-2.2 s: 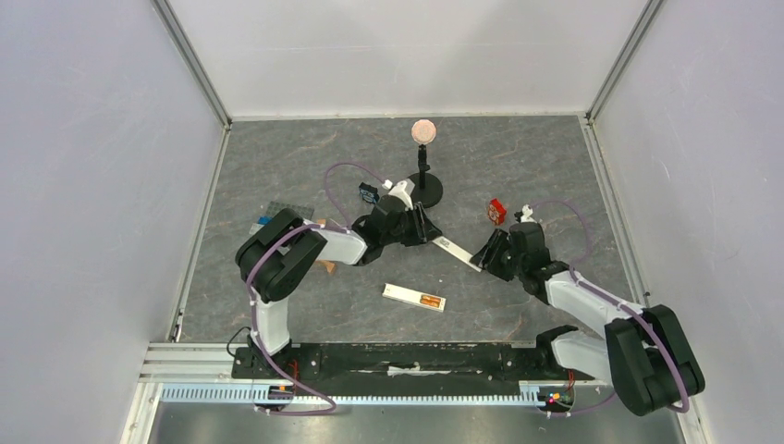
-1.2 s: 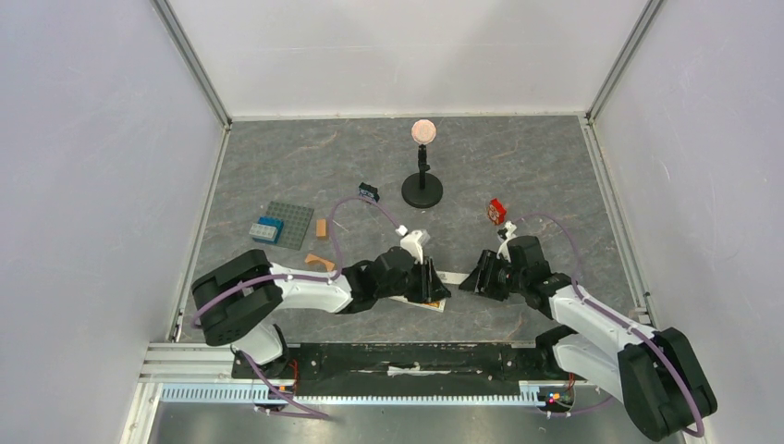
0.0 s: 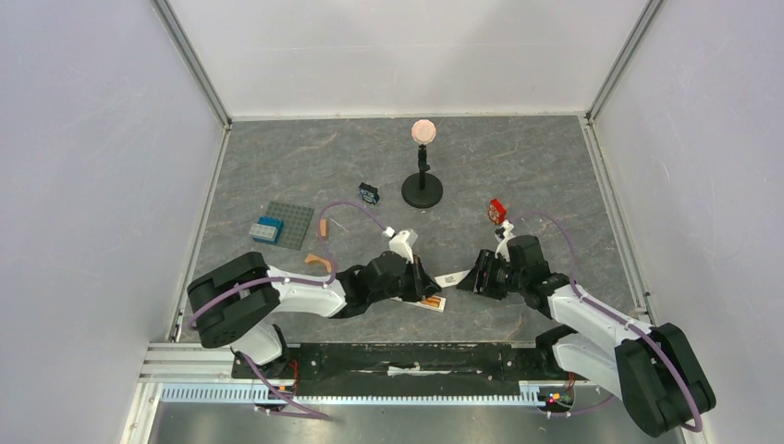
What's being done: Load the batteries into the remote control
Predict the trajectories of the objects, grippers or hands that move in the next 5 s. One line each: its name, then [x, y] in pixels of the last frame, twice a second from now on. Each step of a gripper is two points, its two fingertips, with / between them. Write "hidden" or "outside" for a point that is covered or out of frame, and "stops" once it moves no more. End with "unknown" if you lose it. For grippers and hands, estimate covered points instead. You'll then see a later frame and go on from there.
white remote back cover: [445, 281] [448, 285] [455, 283] [464, 281] [466, 281] [466, 281] [464, 280] [464, 280] [463, 286] [453, 294] [443, 299]
robot's left gripper: [440, 287]/[440, 287] [440, 287]/[440, 287] [435, 280]/[447, 279] [430, 284]/[444, 281] [437, 284]/[452, 281] [440, 285]/[449, 282] [437, 287]/[446, 285] [439, 283]/[448, 281] [437, 286]/[445, 284] [430, 294]/[438, 292] [416, 299]/[423, 296]
robot's right gripper: [458, 286]/[469, 289] [458, 286]/[469, 289] [473, 269]/[494, 272] [477, 270]/[502, 272] [471, 267]/[492, 267] [474, 267]/[494, 268] [472, 264]/[491, 266] [475, 262]/[494, 264] [473, 274]/[492, 276] [466, 286]/[482, 289] [454, 291]/[470, 292]

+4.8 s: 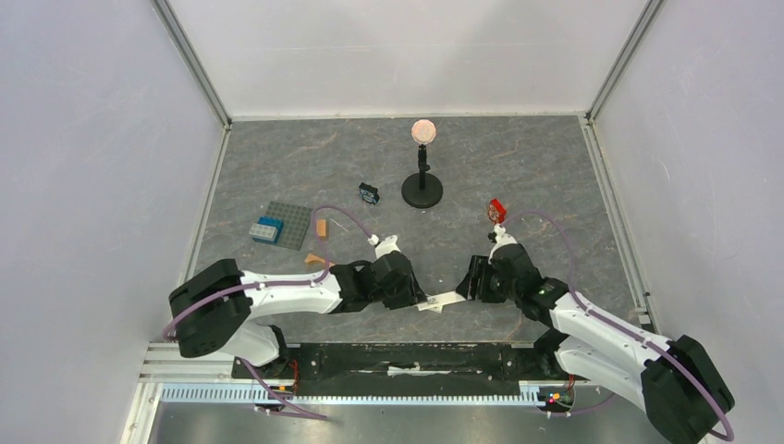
white remote back cover: [445, 299] [441, 299] [438, 297] [435, 298] [434, 298] [433, 297] [430, 289] [424, 276] [419, 269] [419, 272] [422, 275]
robot's left gripper: [418, 299]/[426, 297] [412, 300]/[423, 297] [412, 290]/[425, 286] [404, 292]/[417, 288] [401, 302]/[413, 296] [411, 299]/[414, 297] [415, 291]/[415, 291] [409, 267]/[409, 267] [399, 267]/[399, 267] [398, 265]/[398, 265] [392, 264]/[396, 263]
robot's right gripper: [456, 290]/[472, 291] [451, 292]/[467, 292] [449, 293]/[465, 293] [448, 294]/[463, 294] [447, 293]/[462, 293] [446, 293]/[461, 293] [443, 293]/[465, 293] [438, 270]/[460, 270] [441, 266]/[453, 260] [437, 276]/[443, 270] [437, 277]/[437, 276]

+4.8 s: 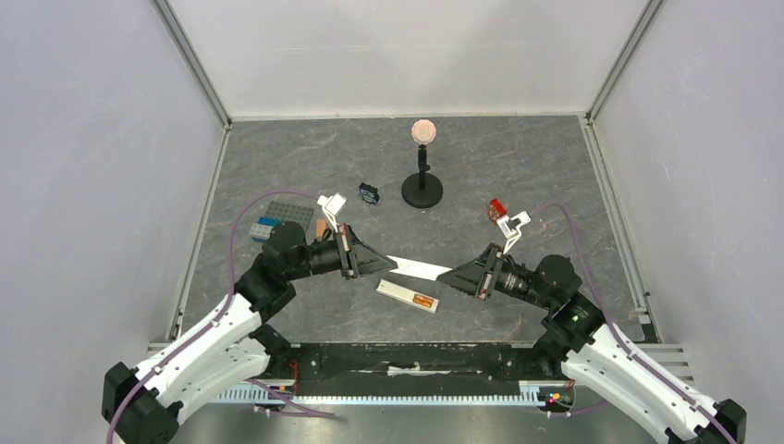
white remote back cover: [419, 270] [429, 288] [427, 292] [417, 292] [412, 295] stops
robot's left gripper: [396, 263]/[396, 263] [357, 263]/[369, 259] [350, 280]/[363, 276] [359, 281]/[371, 277] [363, 281]/[374, 277] [366, 282]/[377, 278] [368, 283]/[379, 279] [369, 286]/[380, 282] [370, 285]/[381, 282] [370, 286]/[381, 283] [365, 278]/[376, 275]
robot's right gripper: [437, 277]/[439, 276] [438, 292]/[439, 293] [434, 297]/[435, 297] [426, 295]/[426, 296] [423, 300]/[424, 301] [419, 300]/[420, 300] [419, 301]/[419, 301] [420, 302]/[420, 302] [417, 301]/[417, 301] [417, 299]/[417, 300] [411, 298]/[411, 298]

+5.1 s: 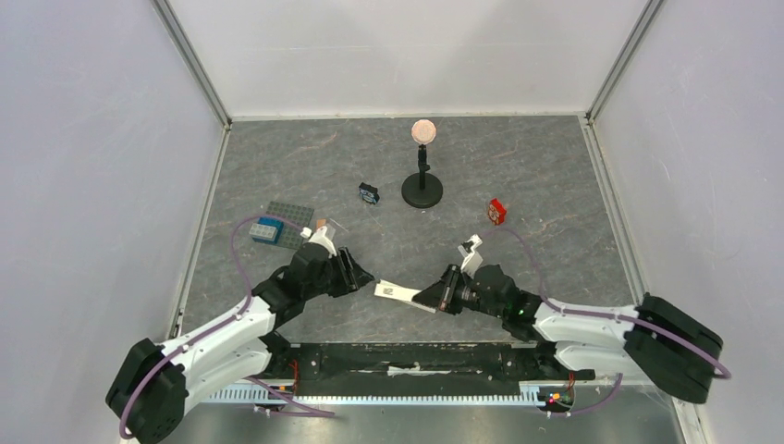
white remote control body: [408, 296] [408, 296] [409, 292] [411, 287] [413, 282] [412, 272] stops
white remote back cover: [405, 294] [429, 293] [435, 294] [441, 296] [443, 294] [436, 283] [417, 272] stops
robot's left gripper: [361, 281]/[372, 277] [363, 292]/[365, 292] [373, 305]/[373, 305] [380, 300]/[380, 300] [385, 291]/[385, 291] [375, 278]/[375, 278] [363, 272]/[371, 270] [366, 271]/[376, 267] [370, 272]/[381, 268] stops
robot's right gripper: [414, 297]/[414, 298] [436, 296]/[437, 296] [437, 302]/[437, 302] [451, 308]/[452, 308] [451, 295]/[451, 295] [441, 285]/[442, 285] [422, 273]/[422, 273] stops

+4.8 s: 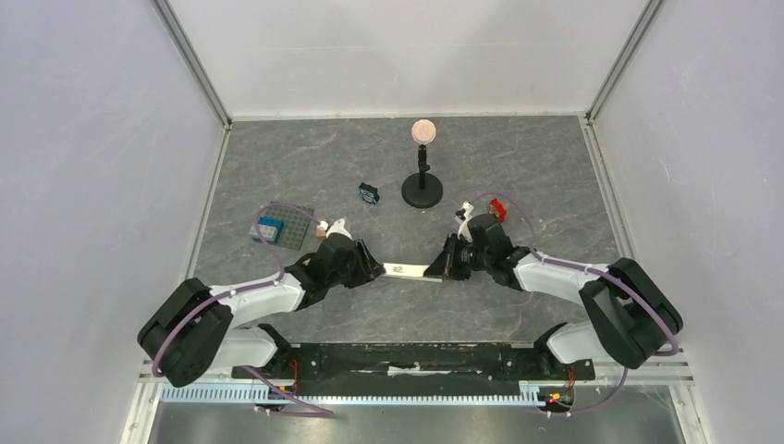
robot's left gripper: [373, 273]/[383, 269] [378, 274]/[388, 270] [383, 270]/[393, 267] [388, 267]/[392, 266] [390, 266]/[394, 265] stops
robot's right gripper: [427, 273]/[428, 273] [429, 273]/[429, 273] [429, 273]/[430, 274] [431, 274]/[431, 274] [433, 275]/[437, 277] [436, 277]/[447, 281] [447, 280]/[459, 284] [452, 272]/[460, 273] stops

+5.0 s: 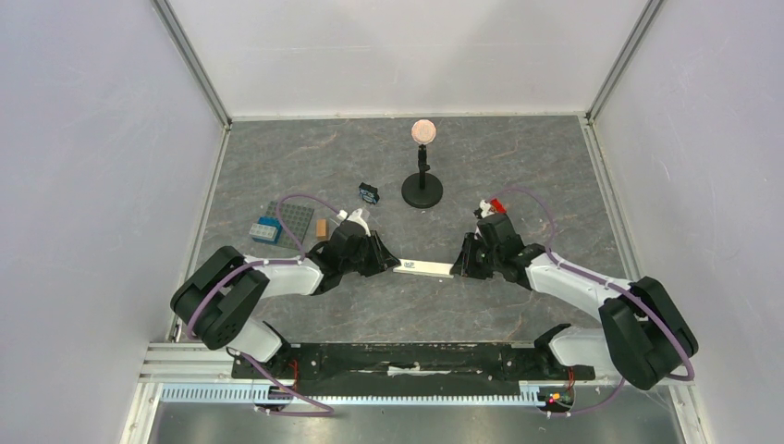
white remote control body: [424, 269] [424, 267] [424, 265] [424, 264] [430, 266] [430, 266] [430, 266] [449, 257] [463, 253] stops
white remote back cover: [424, 269] [424, 267] [424, 265] [424, 264] [430, 266] [430, 266] [430, 266] [449, 257] [463, 253] stops
robot's left gripper: [395, 264]/[398, 263] [396, 263]/[399, 262] [398, 259]/[400, 258] [398, 256]/[400, 255] [384, 260]/[401, 258] [353, 243]/[376, 240] [330, 248]/[354, 244] [319, 257]/[343, 253] [305, 262]/[330, 255] [263, 267]/[281, 260] [220, 292]/[234, 287]
robot's right gripper: [452, 271]/[456, 271] [453, 271]/[454, 271] [451, 273]/[452, 273] [450, 271]/[453, 272] [446, 260]/[468, 259] [429, 264]/[450, 248] [436, 271]/[449, 256] [446, 265]/[454, 259] [463, 260]/[484, 253] [485, 223]/[521, 221] [563, 207]/[605, 215]

